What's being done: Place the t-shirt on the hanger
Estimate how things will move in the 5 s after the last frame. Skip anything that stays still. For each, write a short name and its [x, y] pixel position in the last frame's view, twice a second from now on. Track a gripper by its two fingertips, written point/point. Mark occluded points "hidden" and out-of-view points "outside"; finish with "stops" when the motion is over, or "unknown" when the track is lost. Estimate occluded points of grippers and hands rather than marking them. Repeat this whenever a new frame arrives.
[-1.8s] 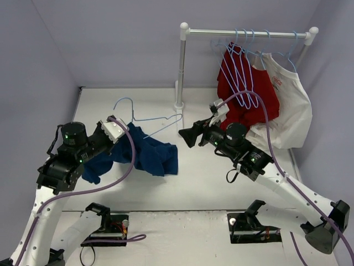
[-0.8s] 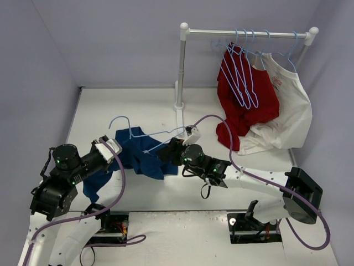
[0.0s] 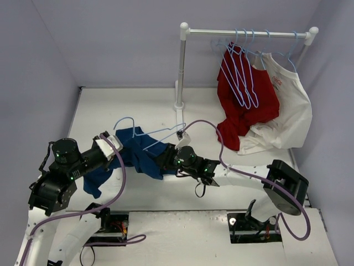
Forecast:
dark blue t-shirt: [131, 158] [132, 158] [136, 156] [140, 156] [141, 158] [147, 154] [153, 149] [152, 152] [152, 160] stops
light blue wire hanger: [139, 141] [139, 141] [142, 134] [145, 138] [147, 142] [153, 138] [159, 133] [159, 136] [158, 144] [158, 142] [159, 145]
robot's left gripper: [125, 146]/[125, 146] [125, 146]/[125, 146] [129, 140]/[129, 140] [133, 142]/[133, 142] [133, 149]/[133, 149] [138, 146]/[138, 146] [146, 134]/[146, 134] [146, 143]/[146, 143] [146, 151]/[146, 151] [147, 151]/[147, 151] [149, 153]/[149, 153]
robot's right gripper: [155, 160]/[156, 161] [157, 163]/[157, 163] [181, 144]/[181, 144] [194, 134]/[194, 134] [200, 131]/[200, 131] [198, 124]/[198, 124] [182, 113]/[182, 113] [169, 119]/[169, 119] [166, 129]/[167, 129] [175, 122]/[186, 116] [192, 140]/[201, 126]

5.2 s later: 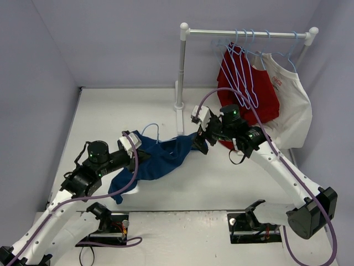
dark blue t-shirt: [153, 161] [152, 161] [150, 161] [155, 160] [167, 148] [166, 107] [180, 85] [212, 91] [226, 78] [232, 87] [213, 96]
light blue wire hanger: [159, 146] [161, 148] [161, 148] [159, 147] [159, 126] [158, 62] [184, 37] [220, 34] [240, 18] [244, 32] [214, 45]
robot's left gripper: [149, 154]/[149, 154] [152, 156]/[152, 156] [152, 156]/[152, 156] [140, 149]/[141, 151] [121, 138]/[124, 141] [61, 113]/[83, 115] [64, 119]/[86, 119] [78, 118]/[99, 119] [81, 118]/[102, 119] [85, 117]/[105, 119] [90, 121]/[109, 123]
robot's right gripper: [192, 144]/[199, 127] [187, 150]/[191, 134] [185, 147]/[185, 146] [188, 146]/[188, 146] [192, 136]/[192, 136] [194, 61]/[194, 61] [222, 67]/[223, 67] [249, 62]/[249, 62] [269, 51]/[269, 51] [275, 64]/[275, 63] [238, 66]/[238, 66]

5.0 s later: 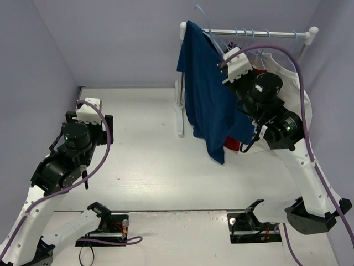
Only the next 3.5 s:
dark blue t-shirt: [213, 96] [215, 102] [218, 105] [212, 101] [209, 103] stops
light blue wire hanger: [214, 45] [227, 62] [227, 55] [217, 49] [213, 59] stops
robot's left gripper: [90, 122]/[109, 124] [98, 129]/[116, 131] [104, 133]/[121, 135] [104, 140]/[121, 142] [102, 140]/[119, 141] [98, 141]/[115, 142] [85, 150]/[103, 149] [83, 152]/[102, 151]
robot's right gripper: [237, 70]/[237, 70] [246, 97]/[246, 97] [238, 81]/[238, 81] [223, 71]/[223, 71] [213, 85]/[229, 82] [254, 111]/[282, 111] [264, 134]/[290, 137] [265, 137]/[289, 144]

